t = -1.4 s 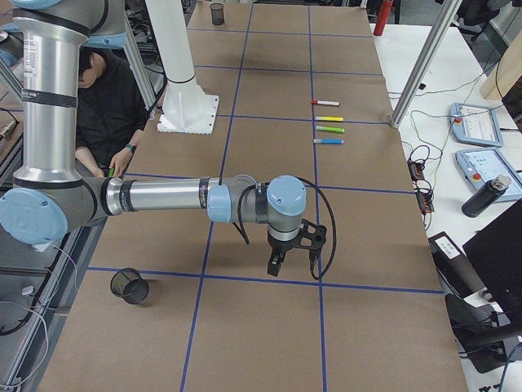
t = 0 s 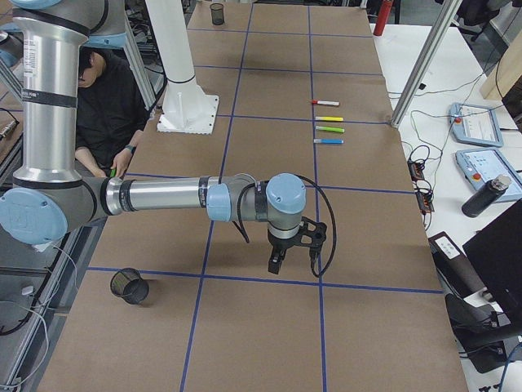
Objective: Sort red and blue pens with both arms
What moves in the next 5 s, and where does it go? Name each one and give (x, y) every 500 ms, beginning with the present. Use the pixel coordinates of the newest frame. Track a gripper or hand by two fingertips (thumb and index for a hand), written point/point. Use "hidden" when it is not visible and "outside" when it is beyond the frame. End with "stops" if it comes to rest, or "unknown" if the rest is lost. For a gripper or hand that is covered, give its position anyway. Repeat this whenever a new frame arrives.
hand on the left: (108, 178)/(105, 185) (109, 178)/(106, 185) (110, 179)/(107, 186) (110, 179)/(107, 186) (110, 179)/(107, 186) (110, 179)/(107, 187) (110, 179)/(106, 188) (110, 180)/(106, 189) (111, 181)/(107, 190) (111, 182)/(107, 192) (109, 187)/(106, 196)
robot's left gripper: outside outside outside outside/(305, 3) (315, 10)/(315, 17) (319, 36)/(319, 45) (320, 64)/(320, 73) (319, 90)/(320, 100) (317, 97)/(317, 107) (315, 100)/(315, 109) (315, 102)/(315, 109)
robot's right gripper: (286, 241)/(277, 268) (288, 239)/(279, 266) (300, 229)/(293, 257) (303, 224)/(298, 252) (302, 219)/(298, 246) (303, 213)/(300, 240) (314, 190)/(315, 214) (323, 177)/(326, 199) (326, 169)/(328, 191) stops

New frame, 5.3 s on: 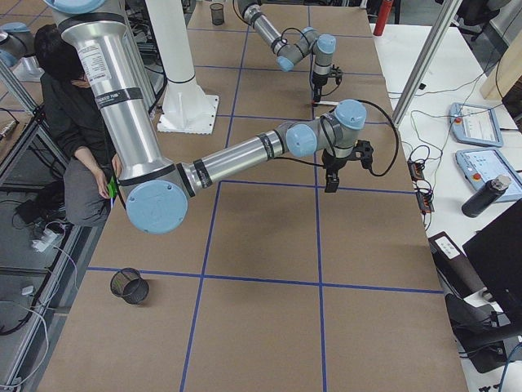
white marker with red cap: (325, 103) (328, 100) (330, 98) (334, 86) (334, 71) (334, 56) (334, 47) stops
hand on the left: (108, 190)/(106, 198) (108, 190)/(106, 197) (108, 190)/(106, 197) (106, 189)/(105, 197) (101, 189)/(101, 197) (96, 189)/(97, 197) (91, 175)/(89, 183) (86, 146)/(75, 152) (81, 116)/(60, 120) (80, 118)/(57, 119) (74, 119)/(52, 118)
hand on the right: (113, 167)/(117, 178) (114, 167)/(117, 177) (114, 166)/(117, 175) (110, 169)/(114, 179) (107, 176)/(112, 186) (104, 183)/(109, 194) stops
robot's left gripper: (315, 102)/(314, 108) (314, 105)/(314, 107) (318, 101)/(318, 103) (327, 87)/(328, 88) (328, 64)/(328, 66) (323, 52)/(323, 54) stops
robot's right gripper: (326, 169)/(328, 191) (326, 170)/(328, 192) (326, 170)/(328, 192) (329, 156)/(331, 175) (330, 144)/(330, 161) (329, 135)/(329, 150) (324, 135)/(325, 148) (320, 135)/(322, 146) stops

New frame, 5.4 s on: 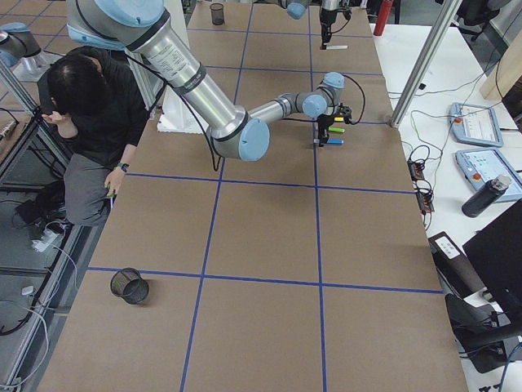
white marker with red cap: (334, 47) (334, 47) (334, 47) (334, 47) (335, 42) (337, 33) (335, 23) (331, 14) hidden hidden hidden
blue marker: (329, 141) (329, 141) (329, 140) (329, 138) (336, 146) (347, 160) (352, 183) (336, 218) (293, 252) (250, 286) (193, 293)
hand on the left: (59, 113)/(43, 116) (62, 114)/(69, 117) (63, 114)/(78, 116) (61, 111)/(54, 112) (50, 111)/(42, 108) (36, 112)/(37, 104) (43, 116)/(55, 109) (63, 121)/(84, 119) outside outside outside
robot's left gripper: (322, 51)/(323, 52) (323, 51)/(323, 52) (322, 51)/(323, 52) (322, 51)/(323, 52) (324, 48)/(324, 49) (327, 36)/(327, 37) (326, 25)/(326, 26) (316, 14)/(315, 16) (299, 1)/(299, 3) outside outside
robot's right gripper: (320, 140)/(321, 147) (319, 140)/(320, 147) (319, 140)/(320, 145) (320, 139)/(321, 141) (327, 136)/(328, 139) (339, 158)/(340, 160) (346, 189)/(348, 191) (333, 219)/(336, 221) (307, 250)/(309, 254) (241, 285)/(242, 290) (167, 297)/(167, 302)

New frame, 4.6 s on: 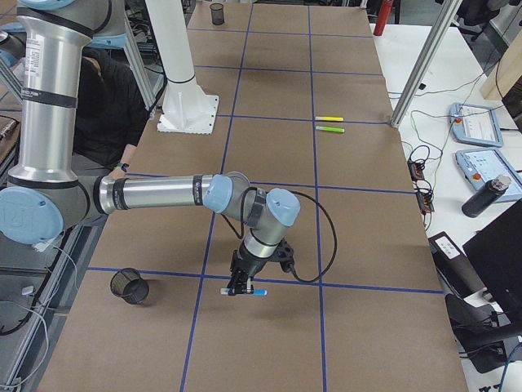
blue marker: (243, 292) (184, 294) (141, 291) (128, 279) (115, 267) hidden hidden hidden (127, 285) stops
hand on the right: (104, 183)/(108, 193) (105, 183)/(109, 193) (103, 171)/(106, 181) (98, 135)/(97, 144) (93, 99)/(88, 106) (104, 97)/(98, 100) (119, 102)/(111, 99) (106, 97)/(96, 93) (90, 92)/(77, 87) (97, 92)/(86, 91) (104, 93)/(96, 95)
robot's right gripper: (230, 289)/(231, 294) (157, 296)/(156, 302) (114, 271)/(112, 277) (101, 259)/(97, 264) (105, 255)/(101, 260) (106, 256)/(102, 261) (105, 258)/(100, 264) (121, 255)/(101, 279) (157, 277)/(141, 308) (219, 286)/(205, 317) (272, 273)/(262, 302)

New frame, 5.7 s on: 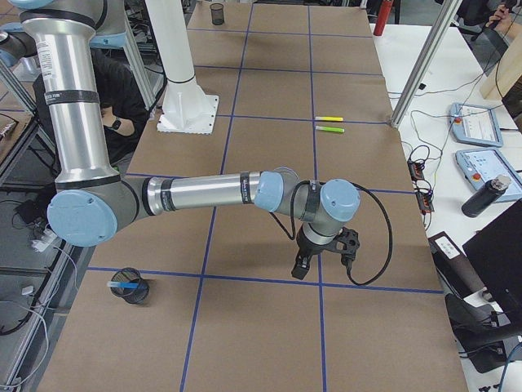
hand on the right: (102, 109)/(95, 107) (108, 101)/(100, 101) (111, 94)/(103, 97) (107, 92)/(100, 95) (103, 89)/(97, 93) outside outside outside outside (107, 117)/(100, 118) (112, 107)/(102, 104)
robot's left gripper: outside outside outside outside/(208, 0) outside outside outside outside outside stops
robot's right gripper: (302, 246)/(295, 273) (303, 241)/(297, 268) (304, 237)/(298, 264) (305, 235)/(299, 262) (305, 234)/(299, 262) (308, 229)/(303, 256) (310, 220)/(307, 246) (314, 230)/(313, 256) (312, 243)/(311, 269) (315, 245)/(312, 272) (318, 244)/(314, 271)

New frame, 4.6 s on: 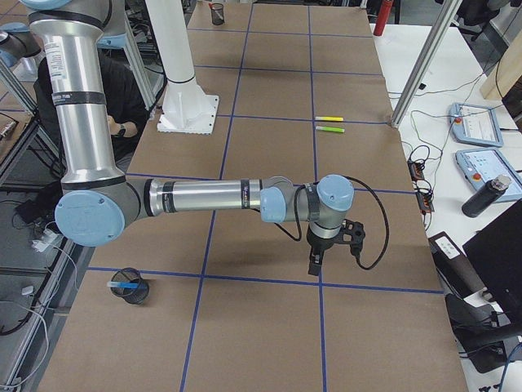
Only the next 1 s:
hand on the right: (107, 117)/(100, 118) (113, 105)/(103, 102) (119, 93)/(105, 86)
robot's right gripper: (316, 245)/(312, 272) (318, 245)/(314, 272) (302, 247)/(295, 275)

